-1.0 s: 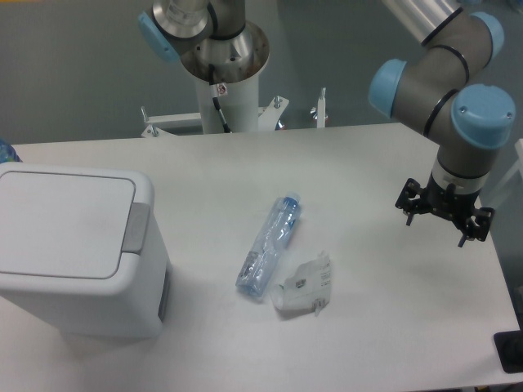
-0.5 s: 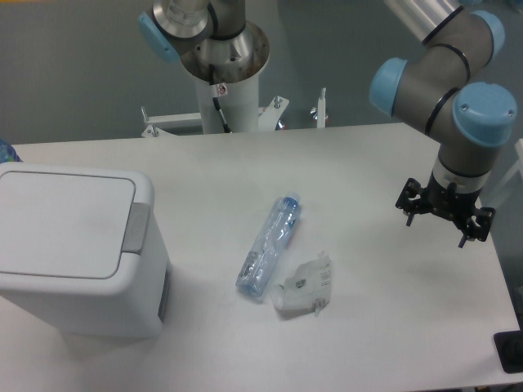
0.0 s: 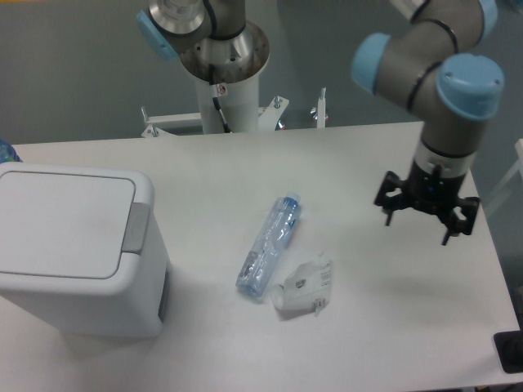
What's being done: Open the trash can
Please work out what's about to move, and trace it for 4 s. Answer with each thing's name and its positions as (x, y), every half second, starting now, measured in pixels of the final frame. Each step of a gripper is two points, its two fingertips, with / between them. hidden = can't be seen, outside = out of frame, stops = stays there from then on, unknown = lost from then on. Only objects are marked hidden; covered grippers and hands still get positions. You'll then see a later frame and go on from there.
white trash can lid: (62, 224) (62, 224) (62, 224) (62, 224) (62, 224) (62, 224) (10, 195) (3, 192) (3, 192)
gripper: (445, 239)/(393, 221) (360, 249)/(300, 238) (260, 245)/(196, 229) (223, 249)/(158, 236) (207, 257)/(145, 242) (207, 256)/(146, 242) (206, 256)/(146, 242) (235, 263)/(169, 250) (372, 272)/(312, 270)

